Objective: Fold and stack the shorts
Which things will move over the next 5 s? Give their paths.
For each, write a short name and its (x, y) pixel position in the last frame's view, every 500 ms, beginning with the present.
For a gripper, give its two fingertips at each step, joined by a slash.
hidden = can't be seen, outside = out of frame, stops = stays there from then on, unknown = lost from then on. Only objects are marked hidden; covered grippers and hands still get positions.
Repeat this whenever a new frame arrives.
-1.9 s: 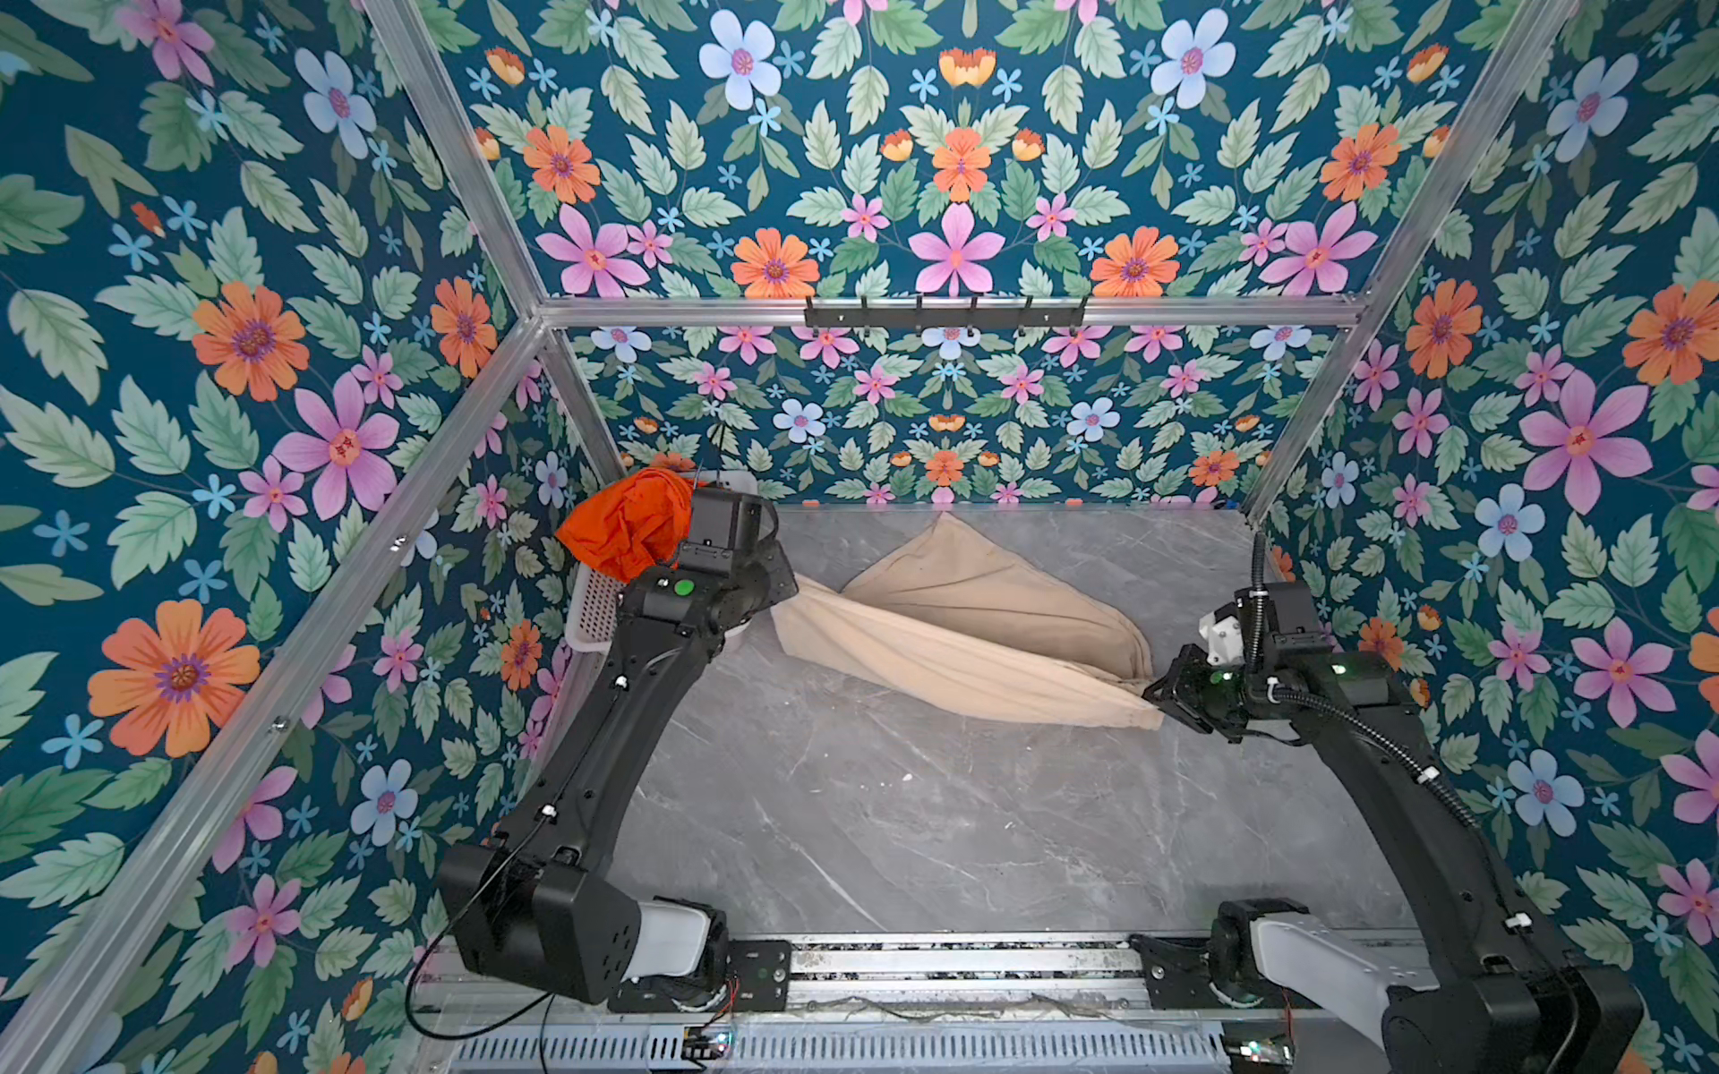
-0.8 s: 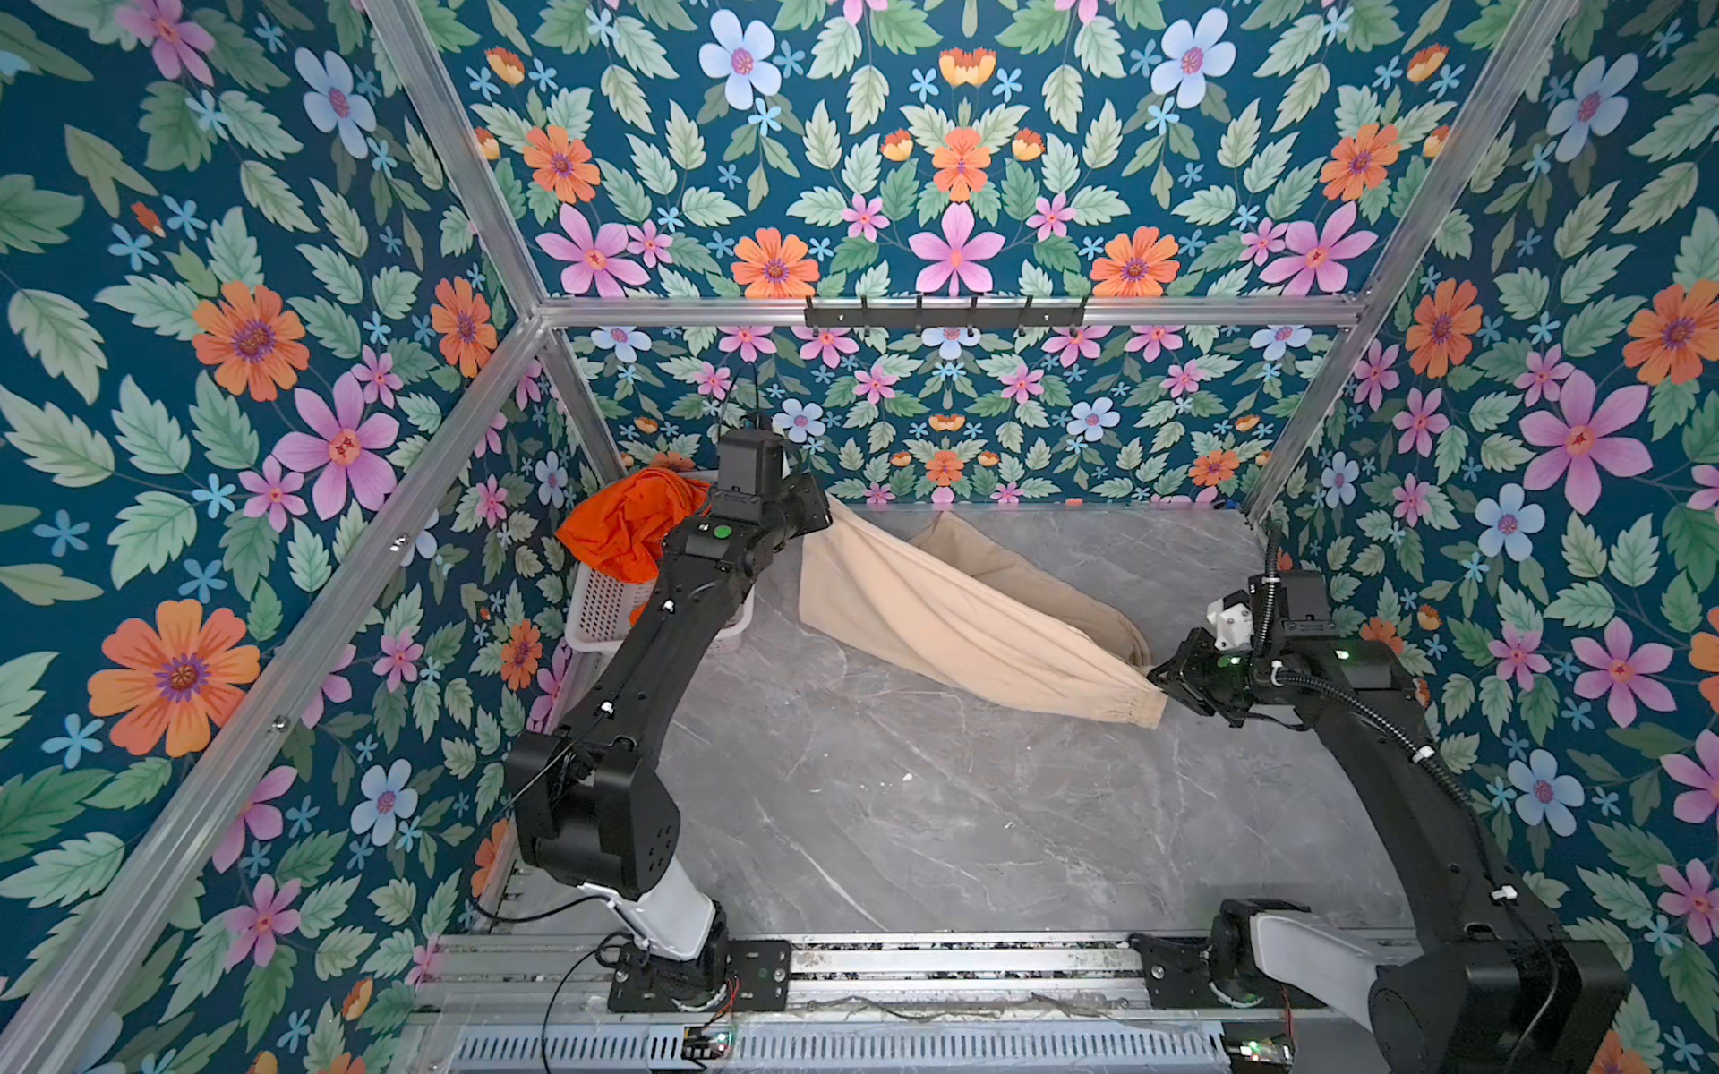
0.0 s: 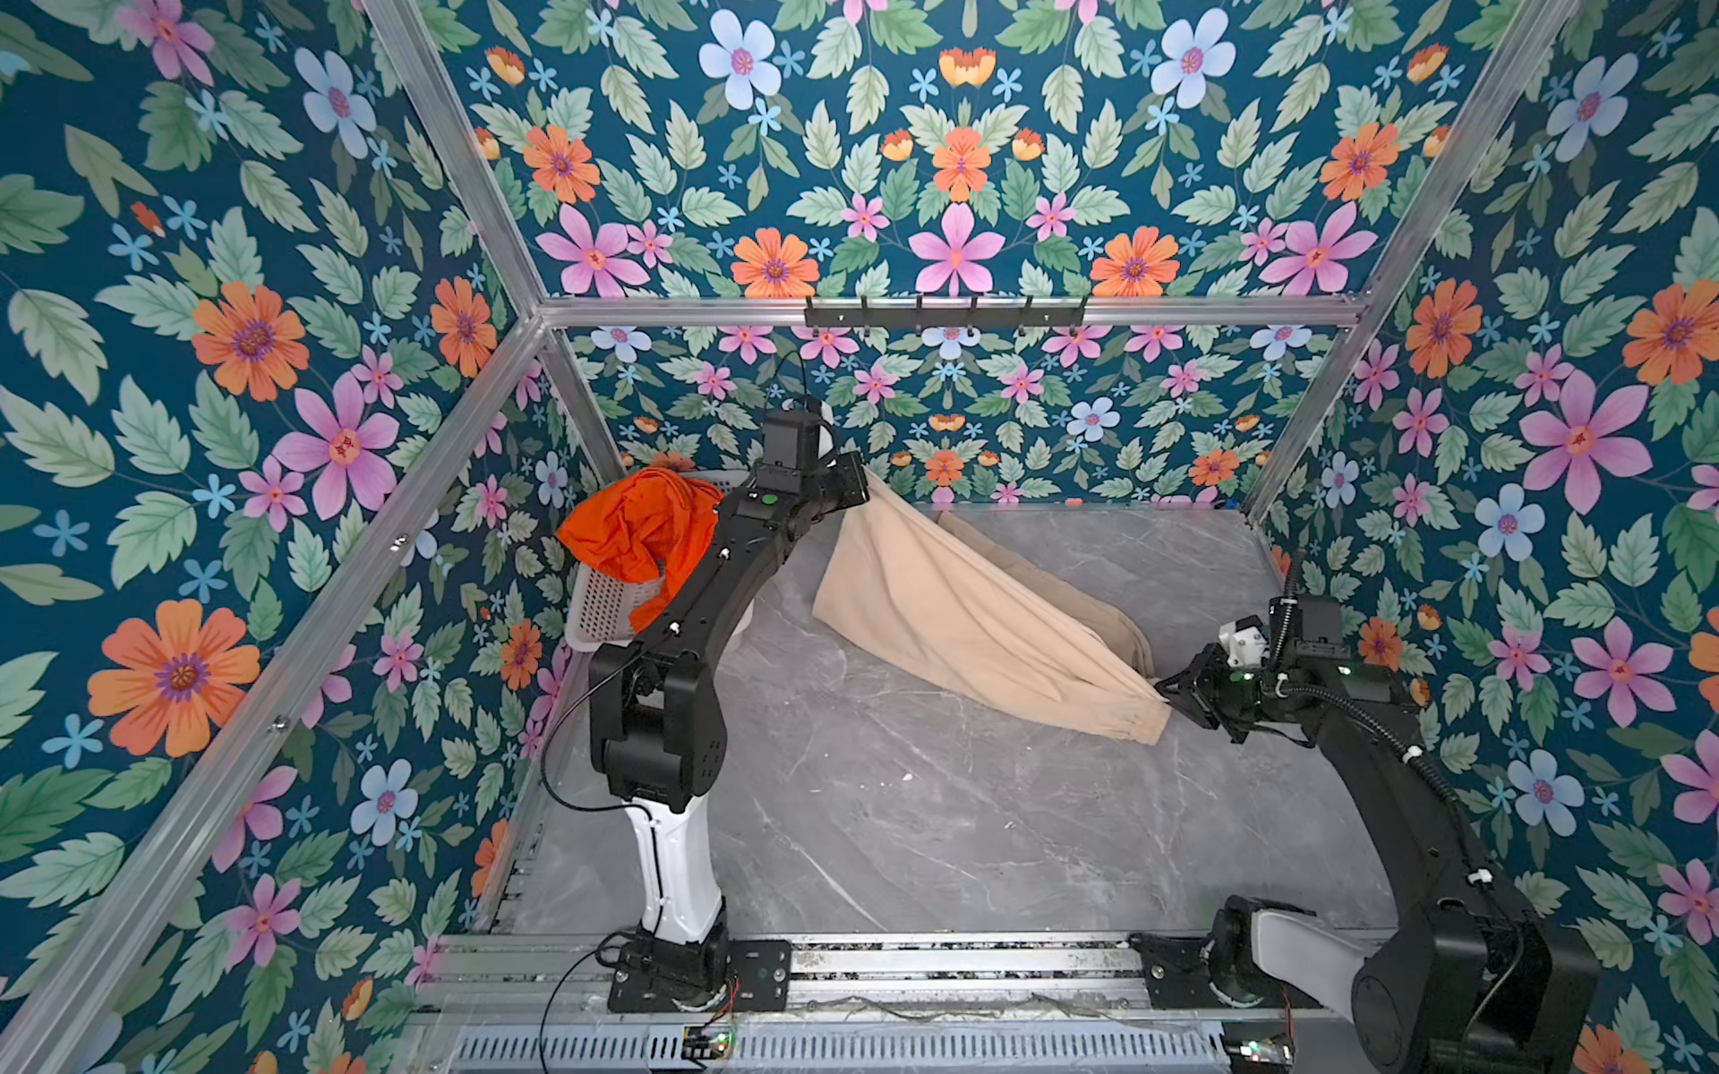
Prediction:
beige shorts: (975, 618) (980, 620) (983, 623) (988, 626) (992, 629) (997, 634) (998, 645) (977, 685) (954, 709) stops
robot's left gripper: (858, 471)/(858, 471) (885, 461)/(885, 461) (902, 472)/(902, 472) (919, 484)/(919, 484) (922, 499)/(945, 492) (908, 532)/(932, 527) (893, 625)/(915, 620) (841, 725)/(865, 716) (858, 645)/(883, 637) (856, 644)/(878, 637) (844, 620)/(868, 612)
robot's right gripper: (1157, 689)/(1161, 694) (1158, 694)/(1162, 700) (1158, 696)/(1161, 702) (1163, 693)/(1166, 700) (1166, 663)/(1177, 694) (1135, 642)/(1156, 665) (1100, 687)/(1121, 708) (1103, 709)/(1124, 729) (1101, 653)/(1121, 671) (1088, 684)/(1110, 703) (1100, 648)/(1121, 669)

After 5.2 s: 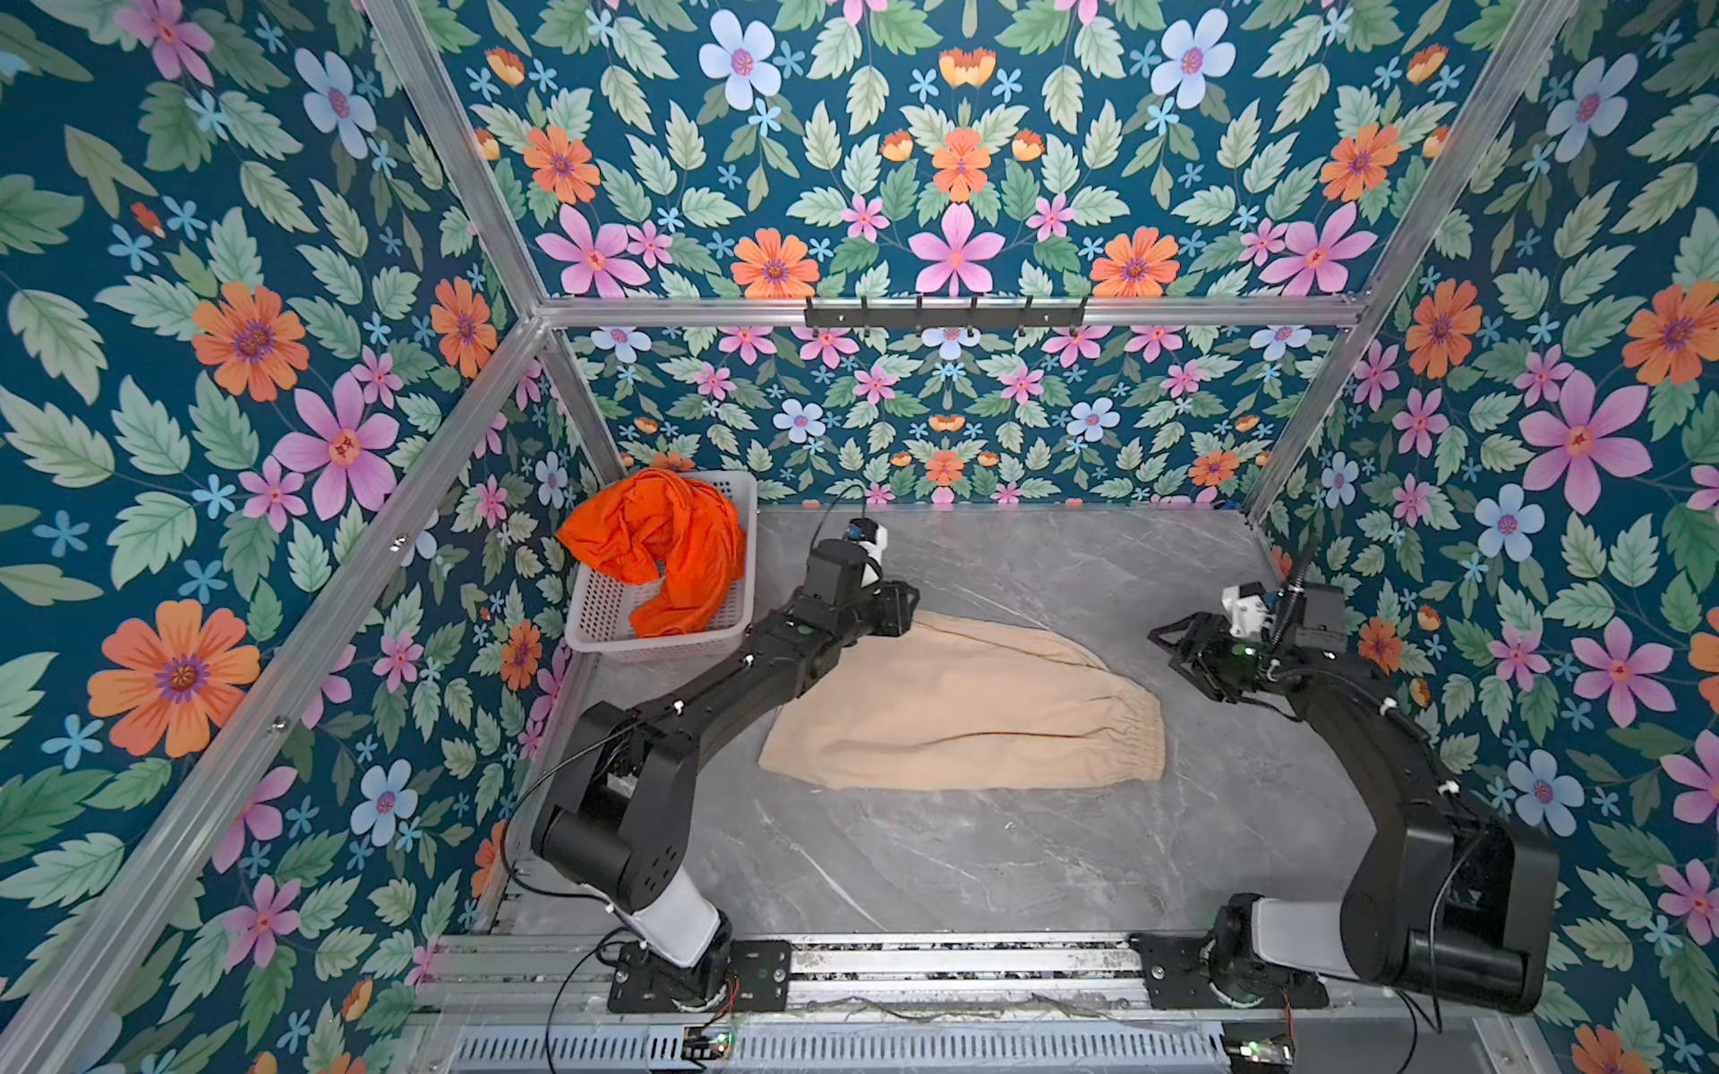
beige shorts: (954, 703) (954, 702) (953, 701) (950, 701) (939, 702) (928, 703) (924, 703) stops
robot's left gripper: (892, 594)/(919, 595) (1088, 705)/(1101, 742) (1097, 746)/(1103, 785) (1085, 755)/(1091, 793) (1067, 730)/(1078, 769) (992, 661)/(1018, 687) (1079, 714)/(1093, 756) (1079, 737)/(1086, 766) (1062, 724)/(1066, 734) stops
robot's right gripper: (1150, 634)/(1168, 658) (1190, 689)/(1200, 720) (1184, 700)/(1195, 734) (1140, 700)/(1151, 721) (1116, 671)/(1120, 674) (1115, 686)/(1121, 690) (1126, 663)/(1151, 686) (1139, 683)/(1164, 711) (1127, 687)/(1149, 728) (1086, 682)/(1099, 730) (1089, 676)/(1105, 733)

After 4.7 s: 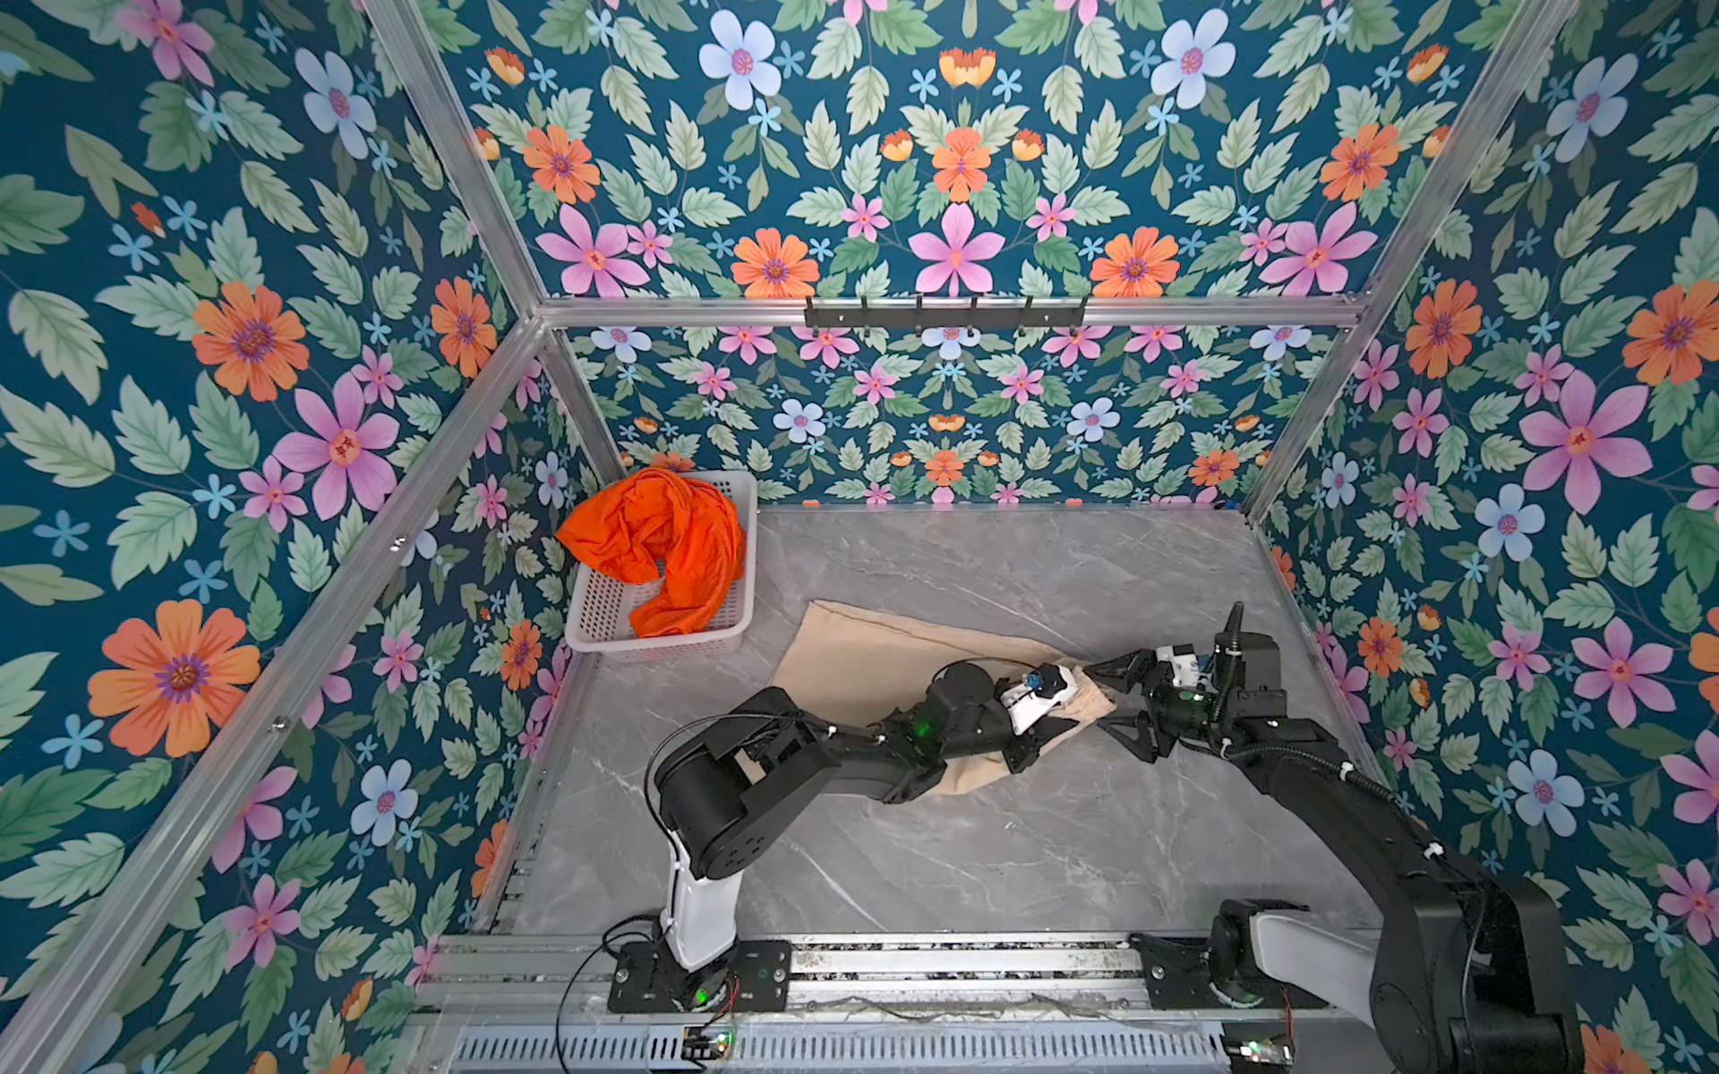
beige shorts: (911, 695) (916, 698) (919, 701) (974, 711) (1021, 685) (1028, 673) (1001, 684) stops
robot's left gripper: (1070, 708)/(1075, 719) (1073, 720)/(1078, 733) (1052, 686)/(1076, 732) (921, 638)/(962, 654) (847, 693)/(882, 688) (886, 697)/(910, 689) (901, 694)/(911, 690) stops
robot's right gripper: (1084, 670)/(1096, 718) (1084, 691)/(1100, 748) (1077, 709)/(1089, 741) (1130, 695)/(1136, 700) (1171, 624)/(1178, 626) (1129, 592)/(1136, 592) (1051, 607)/(1058, 604) (989, 640)/(995, 637) (962, 667)/(968, 664) (1016, 647)/(1023, 645) (959, 668)/(966, 666)

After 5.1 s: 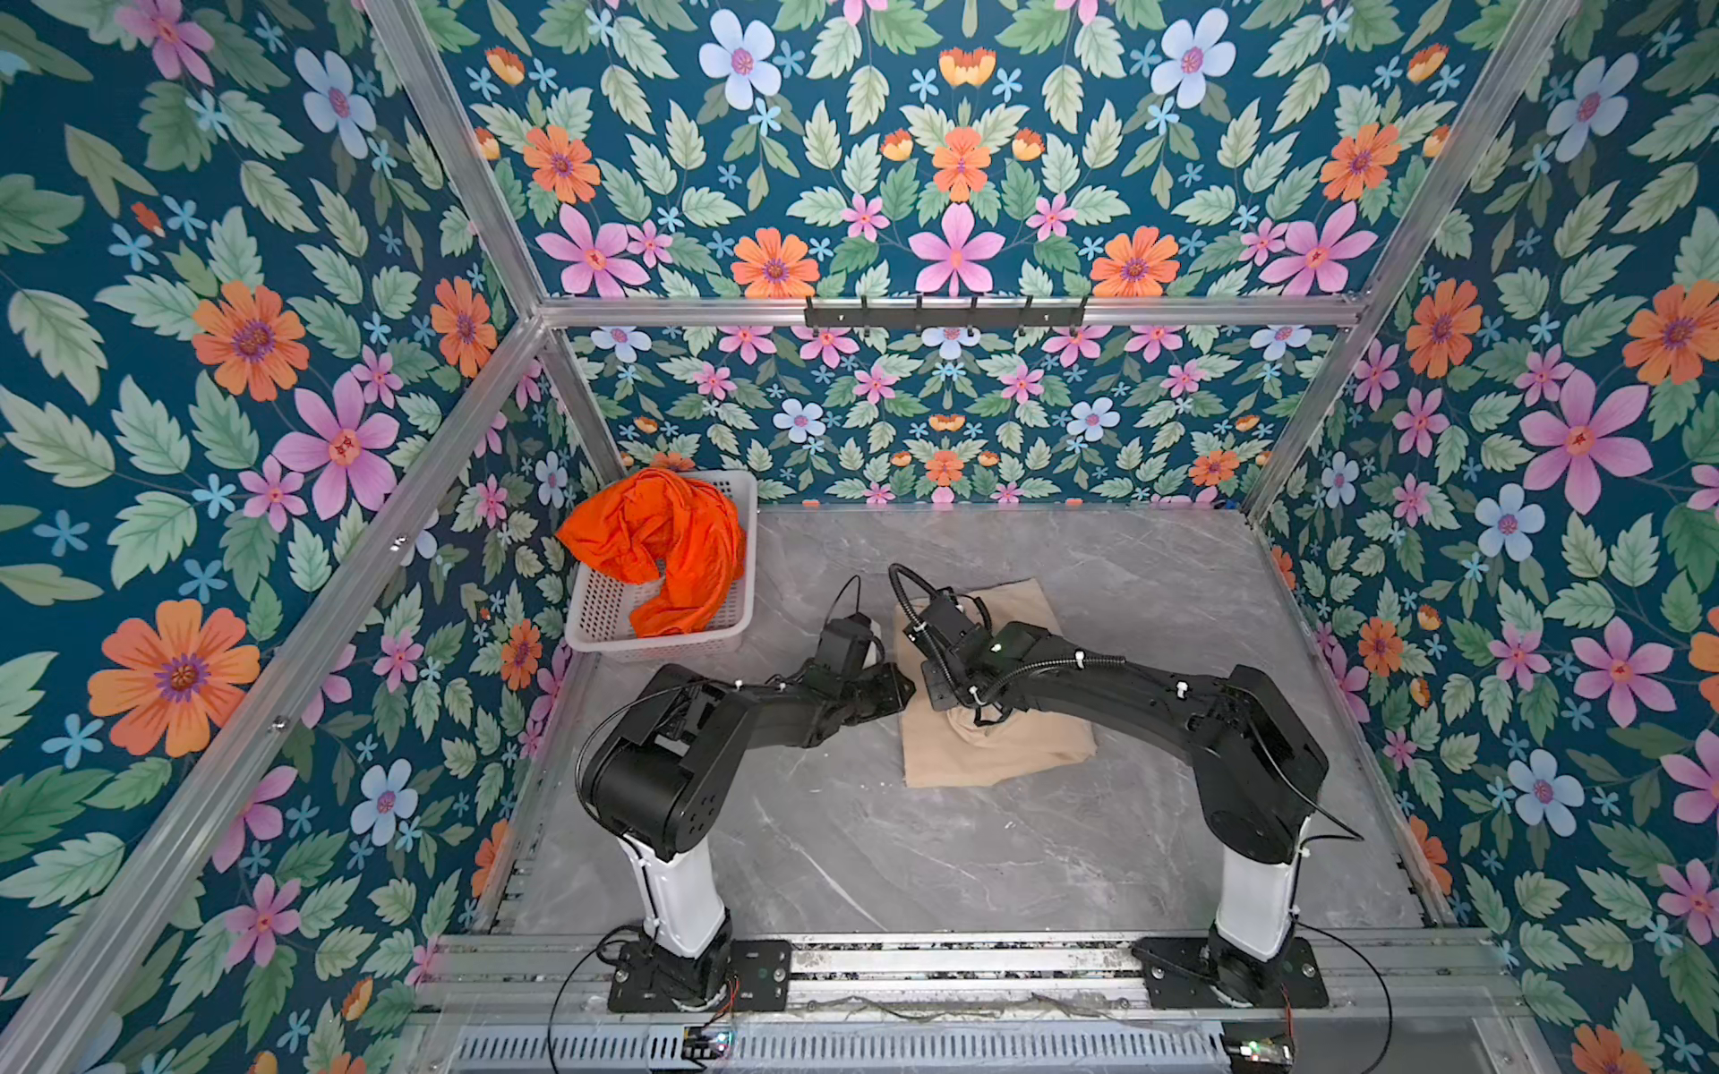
robot's left gripper: (901, 691)/(912, 687) (867, 661)/(892, 652) (864, 693)/(894, 680) (876, 685)/(896, 677) (893, 653)/(900, 651) (919, 628)/(928, 626) (871, 628)/(896, 620) (860, 631)/(893, 623) (867, 661)/(908, 651) (905, 641)/(910, 640) (912, 629)/(918, 628)
robot's right gripper: (948, 677)/(961, 674) (934, 653)/(970, 649) (940, 658)/(972, 659) (914, 658)/(946, 657) (942, 648)/(945, 648) (926, 640)/(929, 639) (908, 644)/(934, 642) (928, 624)/(953, 625) (927, 641)/(952, 643) (933, 648)/(958, 652) (972, 649)/(999, 656)

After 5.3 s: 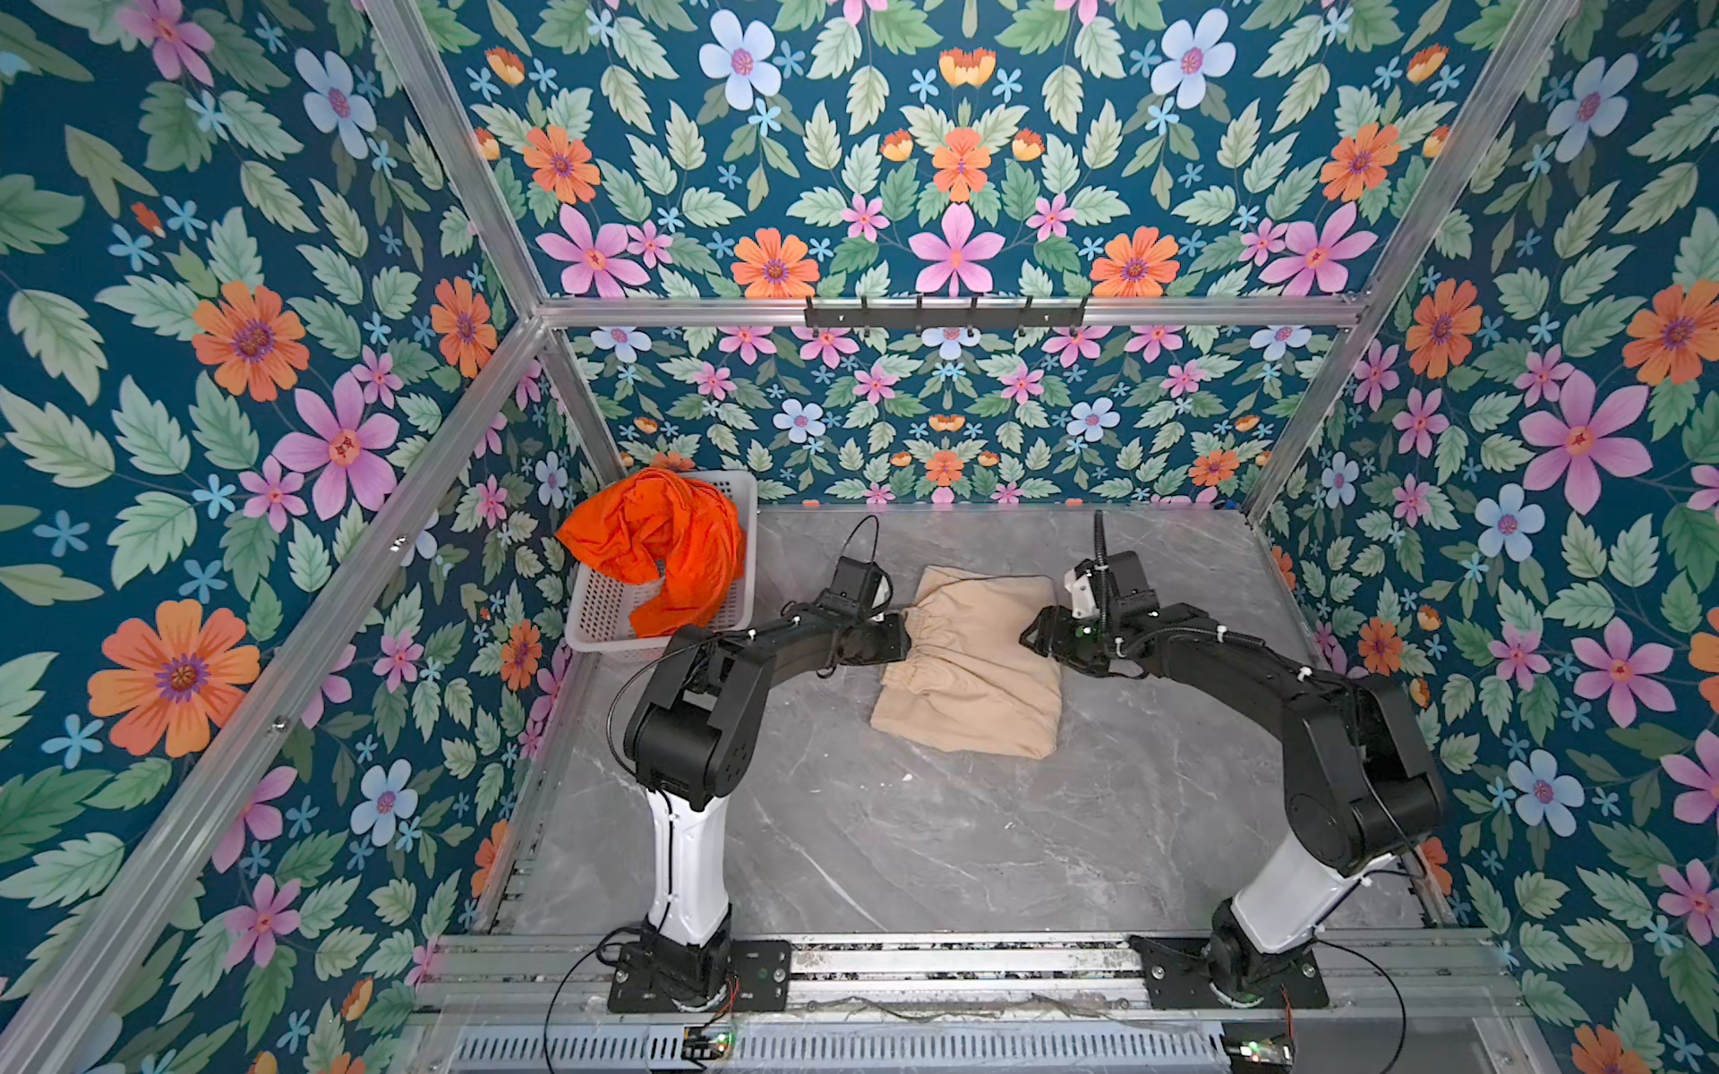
beige shorts: (970, 663) (972, 663) (970, 663) (970, 663) (991, 655) (1089, 620) (1158, 598) (1175, 596) stops
robot's left gripper: (887, 646)/(908, 643) (896, 604)/(919, 602) (904, 655)/(917, 654) (904, 655)/(916, 654) (900, 643)/(920, 640) (883, 627)/(904, 625) (877, 618)/(899, 617) (873, 616)/(894, 614) (867, 617)/(889, 616) (863, 611)/(886, 609) (806, 569)/(837, 564)
robot's right gripper: (1021, 638)/(1050, 651) (1071, 648)/(1091, 668) (1056, 662)/(1073, 684) (1023, 657)/(1034, 677) (1040, 644)/(1040, 645) (1149, 607)/(1150, 607) (1214, 562)/(1235, 563) (1172, 570)/(1213, 572) (1136, 591)/(1171, 599) (1153, 588)/(1189, 595) (1127, 545)/(1167, 549)

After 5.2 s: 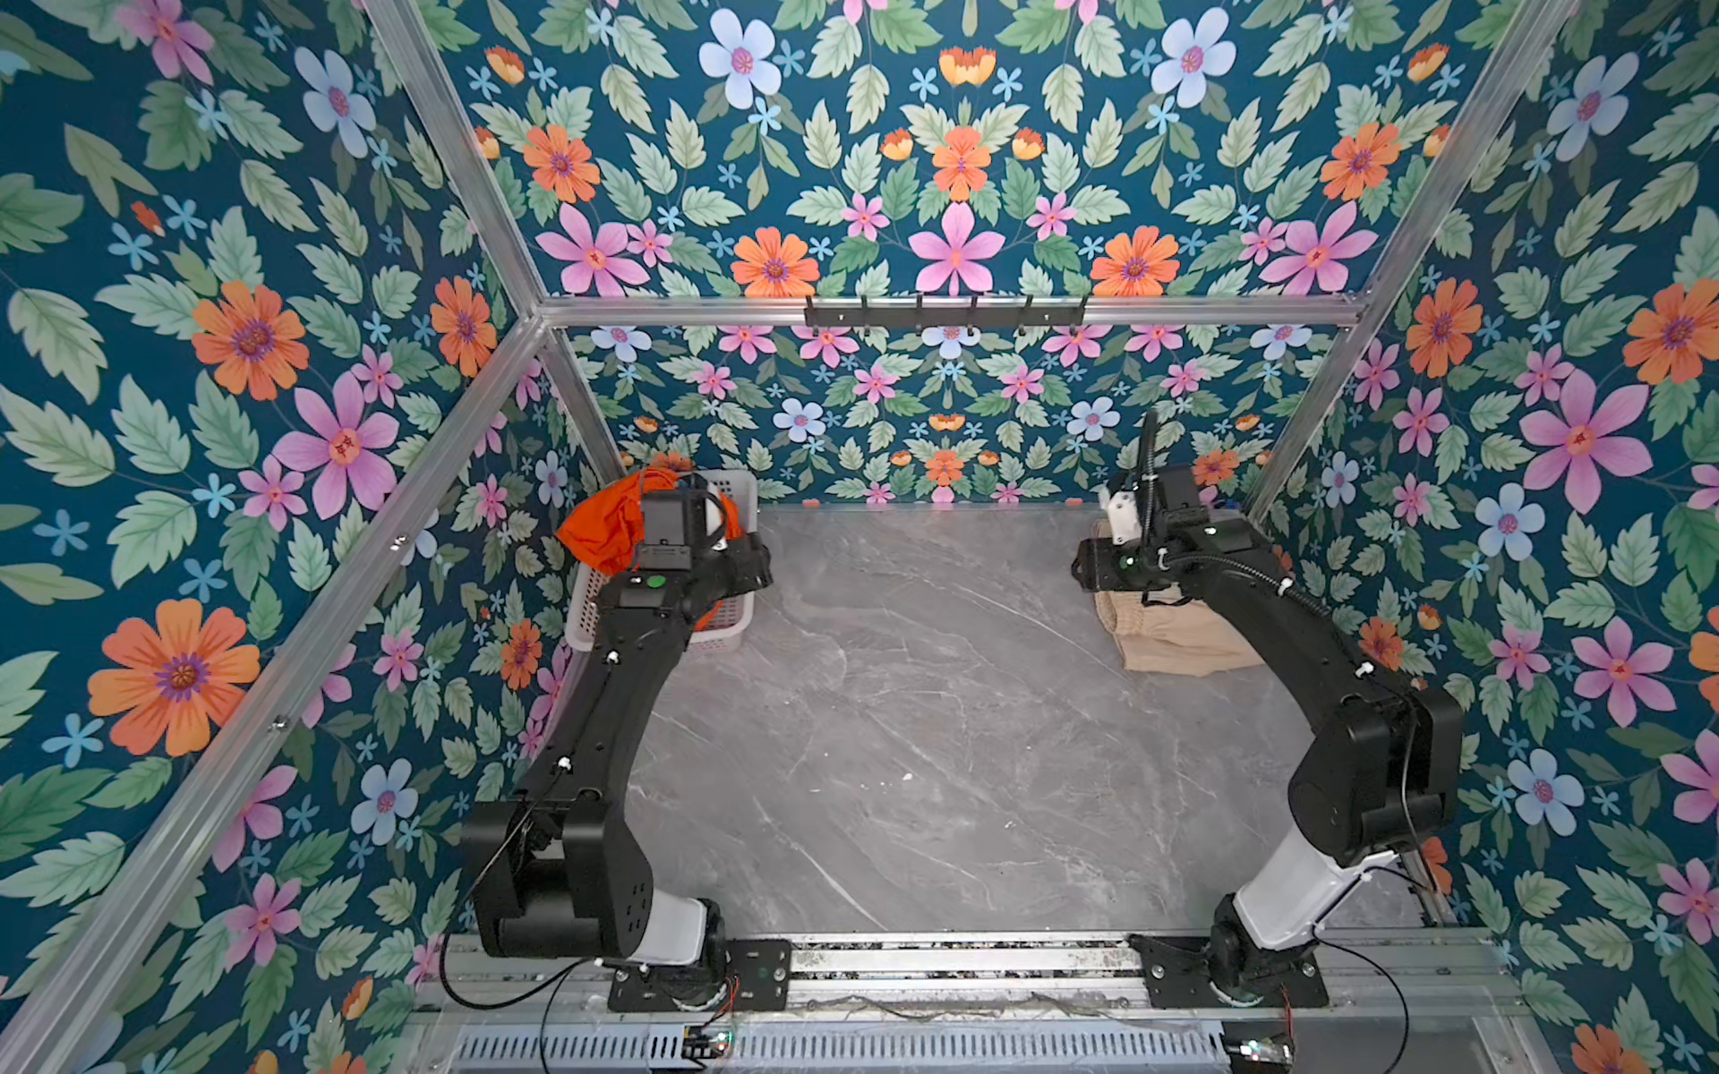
orange shorts: (655, 542) (656, 543) (658, 545) (671, 548) (741, 516) (921, 628) (894, 669) (892, 671) (885, 661) (878, 641) (873, 626)
robot's left gripper: (727, 565)/(768, 554) (655, 550)/(695, 534) (655, 523)/(692, 510) (681, 474)/(681, 474) (764, 379)/(764, 379) (891, 524)/(891, 524) (904, 575)/(904, 575) (899, 578)/(899, 578) (889, 565)/(889, 565) (828, 486)/(828, 486) (870, 510)/(883, 512)
robot's right gripper: (1075, 570)/(1115, 569) (952, 652)/(988, 641) (924, 660)/(958, 650) (925, 662)/(960, 653) (911, 623)/(945, 615) (1004, 629)/(1044, 628) (991, 668)/(1031, 662) (995, 701)/(1040, 693) (1002, 691)/(1009, 689) (993, 688)/(994, 687) (990, 701)/(991, 701)

